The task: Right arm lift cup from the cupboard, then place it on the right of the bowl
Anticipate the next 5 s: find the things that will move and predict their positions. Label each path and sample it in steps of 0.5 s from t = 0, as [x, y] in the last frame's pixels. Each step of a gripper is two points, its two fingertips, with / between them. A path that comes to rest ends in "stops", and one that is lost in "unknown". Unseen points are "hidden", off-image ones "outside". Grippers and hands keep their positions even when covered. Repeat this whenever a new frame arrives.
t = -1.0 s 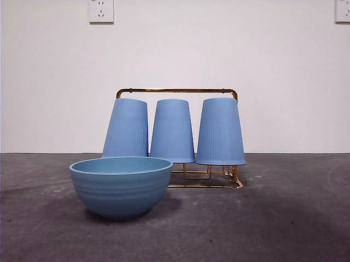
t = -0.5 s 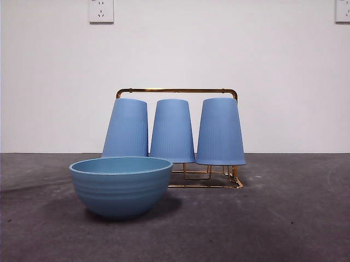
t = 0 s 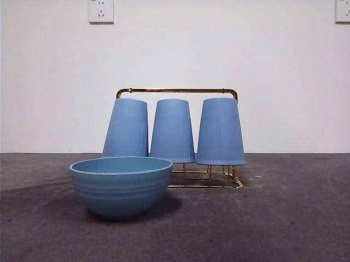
blue ribbed cup: [220, 132] [220, 132] [220, 132] [220, 132] [220, 132] [221, 128] [222, 119] [224, 91] [235, 49] [236, 44] [213, 81]
left gripper: outside [68, 0]/[50, 10] [61, 0]/[42, 26] [61, 0]/[42, 26] [61, 0]/[42, 26] [61, 0]/[42, 26] [61, 0]/[42, 26] [67, 0]/[45, 36] [94, 28]/[65, 73] [133, 41]/[115, 99] [157, 42]/[149, 106]
right gripper: outside outside [268, 11]/[303, 41] [215, 61]/[260, 81] [199, 98]/[240, 105] [202, 111]/[239, 112] [205, 102]/[239, 101] [209, 74]/[244, 73] [222, 28]/[259, 31] [230, 10]/[271, 29] [217, 43]/[254, 78]

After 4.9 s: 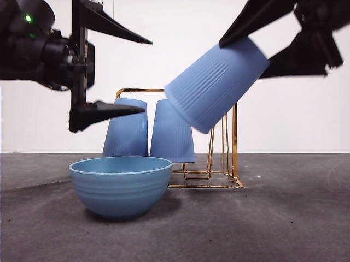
blue ribbed cup: [217, 83] [205, 77] [196, 76] [206, 80] [220, 91] [212, 127] [216, 163] stops
left gripper: [153, 43]/[145, 110] [167, 40]/[156, 97] [177, 44]/[167, 79] [195, 51]/[189, 61] [224, 62]/[216, 69] [235, 106]/[225, 107] [241, 149]/[232, 146] [262, 131]/[222, 128] [212, 63]/[164, 73] [91, 53]/[44, 68] [15, 36]/[1, 51]
right gripper: [220, 45]/[258, 77] [211, 37]/[245, 78] [206, 35]/[240, 83] [237, 39]/[282, 85] [298, 30]/[342, 71] [320, 20]/[349, 60] [320, 20]/[349, 60] [322, 23]/[349, 63] [328, 29]/[349, 69] [330, 31]/[349, 70] [331, 24]/[349, 63]

